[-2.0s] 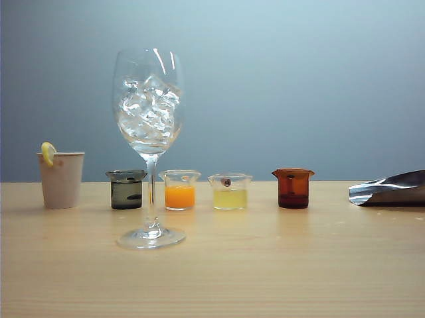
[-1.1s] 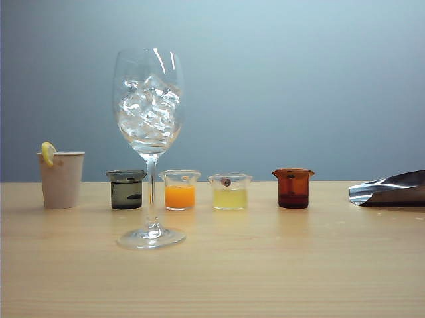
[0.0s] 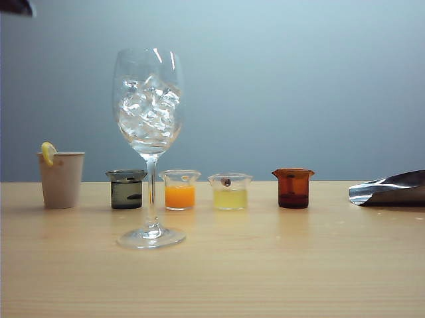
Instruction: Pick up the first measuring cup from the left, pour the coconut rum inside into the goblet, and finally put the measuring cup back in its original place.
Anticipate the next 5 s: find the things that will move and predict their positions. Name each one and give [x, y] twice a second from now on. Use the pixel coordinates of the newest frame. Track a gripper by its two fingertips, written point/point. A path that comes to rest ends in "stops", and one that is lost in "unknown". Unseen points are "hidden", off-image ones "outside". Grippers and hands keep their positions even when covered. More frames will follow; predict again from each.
robot's left gripper: [26, 13]/[28, 12] [62, 97]/[64, 97] [91, 145]/[93, 145] [107, 181]/[109, 181] [97, 189]/[126, 187] [103, 192]/[145, 189] [106, 199]/[146, 197] [108, 191]/[148, 188] [109, 196]/[149, 193] [112, 195]/[151, 191] [121, 196]/[145, 194]
robot's right gripper: outside outside outside outside outside outside outside outside outside [285, 5]/[285, 5] [282, 2]/[282, 2]

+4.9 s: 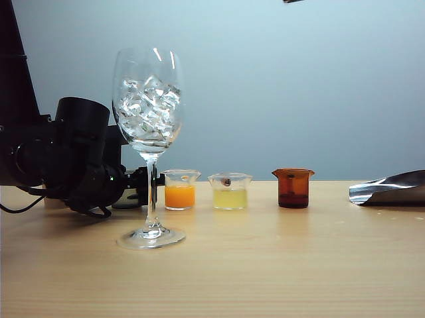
smoky gray glass measuring cup: [126, 189] [125, 189] [124, 157] [109, 128] [101, 100] [93, 73] [95, 55] [102, 44] [106, 39] [121, 35] [124, 37]
robot's left gripper: [114, 197]/[152, 194] [121, 196]/[146, 194] [121, 166]/[146, 166] [105, 143]/[131, 143] [98, 107]/[123, 105] [90, 83]/[115, 81] [100, 72]/[122, 67] [107, 61]/[126, 59] [113, 55]/[131, 54] [132, 48]/[148, 50] [128, 47]/[143, 56]
robot's right gripper: [282, 2]/[282, 2] outside outside outside outside outside outside stops

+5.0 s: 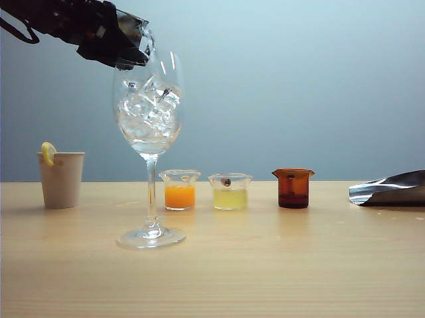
smoky gray glass measuring cup: [124, 37] [125, 28] [125, 27] [125, 26] [125, 26] [125, 26] [126, 24] [127, 20] [128, 18] [132, 15] [134, 13]
robot's left gripper: [128, 47]/[143, 56] [130, 31]/[143, 45] [131, 29]/[142, 47] [132, 28]/[142, 48] [132, 28]/[141, 49] [132, 27]/[141, 49] [133, 26]/[141, 49] [134, 20]/[141, 46] [136, 17]/[141, 45] [146, 10]/[149, 40] [146, 10]/[148, 41]

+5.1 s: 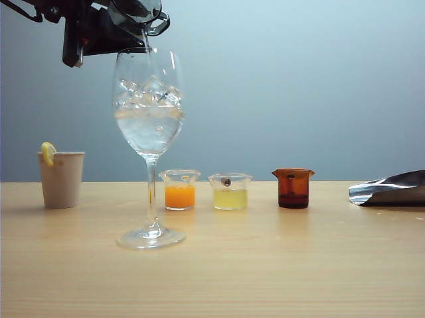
smoky gray glass measuring cup: [133, 13] [134, 13] [134, 11] [133, 12] [133, 13] [133, 17] [134, 19] [135, 19] [131, 21] [113, 36] [116, 96]
robot's left gripper: [146, 10]/[148, 41] [147, 9]/[148, 40] [147, 5]/[148, 37] [148, 5]/[147, 38] [148, 6]/[147, 40] [149, 10]/[145, 45] [153, 10]/[147, 46] [154, 9]/[146, 46] [150, 12]/[150, 43] [114, 37]/[134, 44] [115, 108]/[137, 108]

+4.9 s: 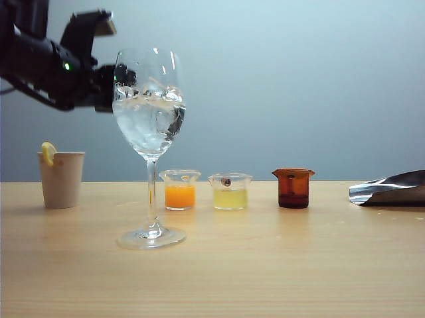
smoky gray glass measuring cup: [114, 88] [125, 148] [132, 184] [133, 187] [128, 187] [132, 187] stops
robot's left gripper: [113, 101]/[135, 101] [123, 163]/[145, 163] [132, 187]/[153, 187] [133, 194]/[154, 194] [125, 193]/[163, 193] [125, 189]/[163, 187] [116, 193]/[156, 190] [91, 168]/[133, 164] [67, 130]/[70, 129] outside outside
robot's right gripper: outside [199, 20]/[199, 20] [198, 21]/[198, 21] [198, 21]/[198, 21] [200, 23]/[200, 23] [200, 24]/[200, 24] [201, 27]/[201, 27] outside outside outside outside

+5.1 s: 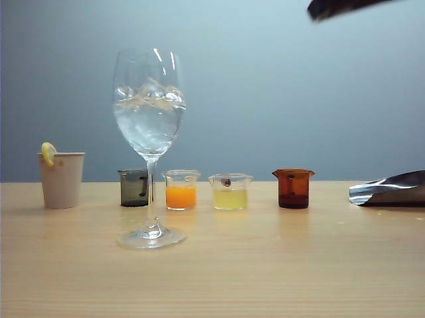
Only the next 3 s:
robot's right gripper: [309, 21]/[309, 21] [310, 163]/[310, 163] [319, 223]/[319, 223] [316, 214]/[316, 214] [359, 129]/[359, 129] outside outside

